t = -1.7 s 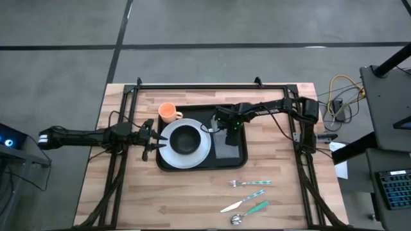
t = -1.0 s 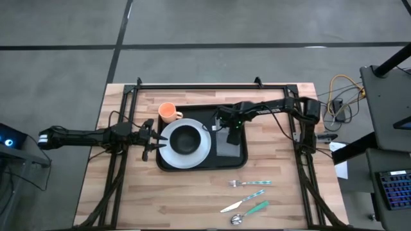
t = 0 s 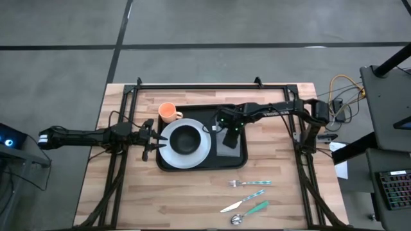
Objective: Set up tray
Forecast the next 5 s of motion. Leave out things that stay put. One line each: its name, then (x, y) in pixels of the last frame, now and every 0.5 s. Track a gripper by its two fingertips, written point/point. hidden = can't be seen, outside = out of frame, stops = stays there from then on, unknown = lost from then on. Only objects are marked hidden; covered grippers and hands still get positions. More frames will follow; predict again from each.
robot's right gripper: (229, 137)/(230, 135) (229, 154)/(230, 152) (230, 162)/(231, 160) (231, 168)/(231, 166) (240, 182)/(240, 179) (243, 190)/(242, 182) (248, 191)/(248, 184) (249, 185)/(249, 179) (251, 184)/(252, 179) (252, 182)/(252, 180) (252, 182)/(252, 182)

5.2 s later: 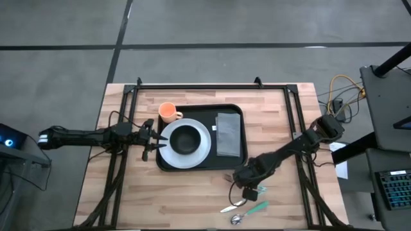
fork with teal patterned handle: (245, 183) (239, 169) (233, 155) (227, 141) stops
robot's right gripper: (248, 184)/(248, 184) (235, 178)/(235, 178) (234, 161)/(234, 161) (227, 142)/(228, 142) (227, 139)/(227, 139) (227, 137)/(228, 137) (228, 137)/(229, 137) (226, 138)/(230, 139) (222, 133)/(226, 133) (218, 131)/(221, 131) (217, 135)/(221, 135)

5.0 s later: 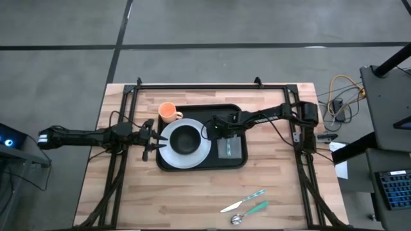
robot's right gripper: (217, 135)/(221, 135) (216, 130)/(219, 130) (215, 145)/(218, 144) (218, 168)/(220, 165) (223, 181)/(224, 173) (246, 190)/(245, 181) (250, 196)/(248, 187) (253, 202)/(251, 193) (253, 201)/(251, 192) (255, 199)/(253, 193) (255, 196)/(254, 195)

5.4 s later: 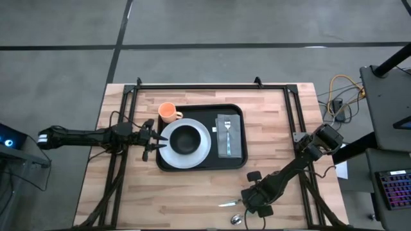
knife with teal patterned handle: (241, 201) (239, 195) (232, 190) (225, 178) (222, 166) (226, 153) (230, 140) (233, 136) stops
robot's right gripper: (255, 197)/(255, 196) (250, 195)/(250, 194) (242, 192)/(243, 191) (230, 185)/(230, 185) (227, 174)/(228, 173) (229, 163)/(230, 163) (232, 153)/(233, 153) (236, 146)/(236, 146) (236, 145)/(237, 145) (235, 144)/(236, 144) (232, 145)/(236, 145)

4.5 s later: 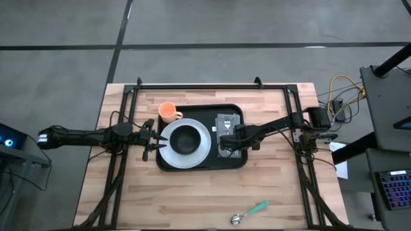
robot's right gripper: (235, 144)/(236, 144) (232, 145)/(236, 145) (230, 143)/(236, 143) (230, 138)/(234, 137) (230, 146)/(233, 143) (231, 152)/(233, 148) (236, 169)/(236, 165) (244, 184)/(243, 180) (254, 201)/(252, 196) (254, 212)/(251, 206) (255, 213)/(252, 207)

